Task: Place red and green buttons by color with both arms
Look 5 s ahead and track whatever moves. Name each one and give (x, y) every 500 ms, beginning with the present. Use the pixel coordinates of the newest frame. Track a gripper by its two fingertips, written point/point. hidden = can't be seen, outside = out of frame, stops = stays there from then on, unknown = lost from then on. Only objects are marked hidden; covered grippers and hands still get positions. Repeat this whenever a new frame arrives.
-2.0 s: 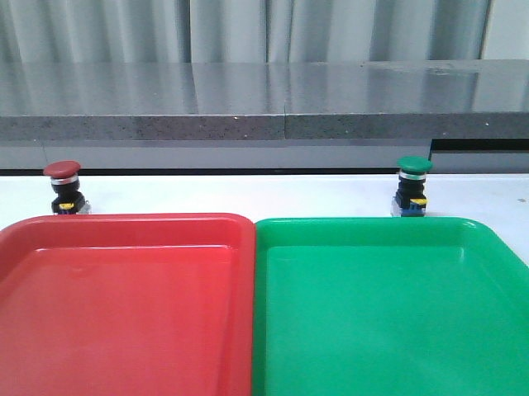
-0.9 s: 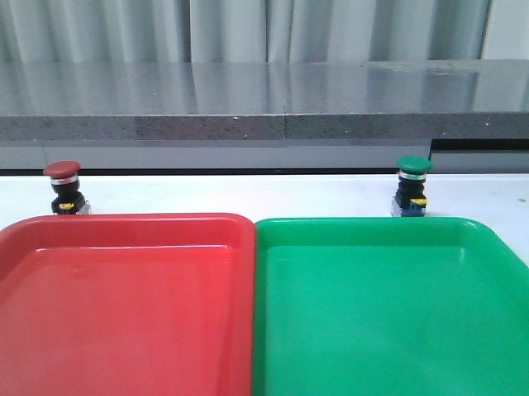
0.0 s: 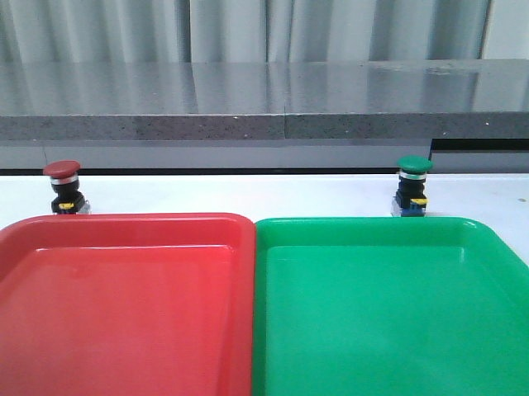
red push button: (67, 190) (67, 190) (67, 190) (67, 190) (67, 190) (66, 176) (61, 126) (50, 150) (72, 204) (91, 248) (93, 248)
left gripper: outside outside (0, 92)/(64, 96) (18, 131)/(83, 134) (41, 172)/(97, 174) (50, 163)/(86, 165) (39, 108)/(79, 107) (19, 130)/(68, 125) (43, 187)/(91, 181) (63, 233)/(110, 226) outside

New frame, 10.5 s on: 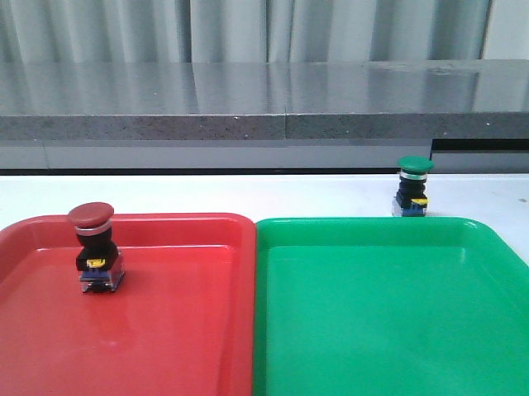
green push button: (412, 188) (412, 188) (412, 188) (412, 188) (412, 188) (412, 187) (416, 181) (423, 120) (394, 192) (398, 233) (397, 235)
right gripper: outside outside outside outside outside (384, 169)/(442, 171) (396, 169)/(434, 169) (402, 105)/(441, 107) (369, 177)/(412, 178) (374, 218)/(417, 219) (373, 172)/(427, 174)

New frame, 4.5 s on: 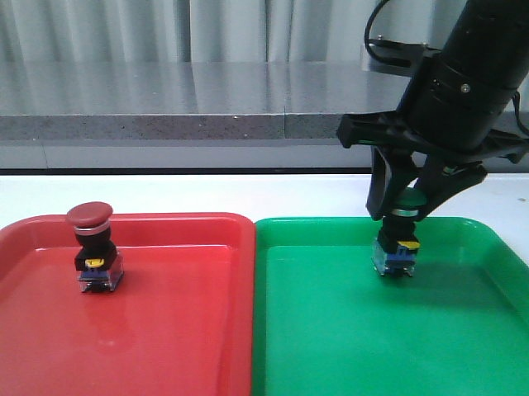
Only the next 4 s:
right gripper: (374, 218)/(417, 219) (373, 172)/(427, 174) (371, 127)/(436, 128) (369, 81)/(445, 83) outside outside outside outside outside

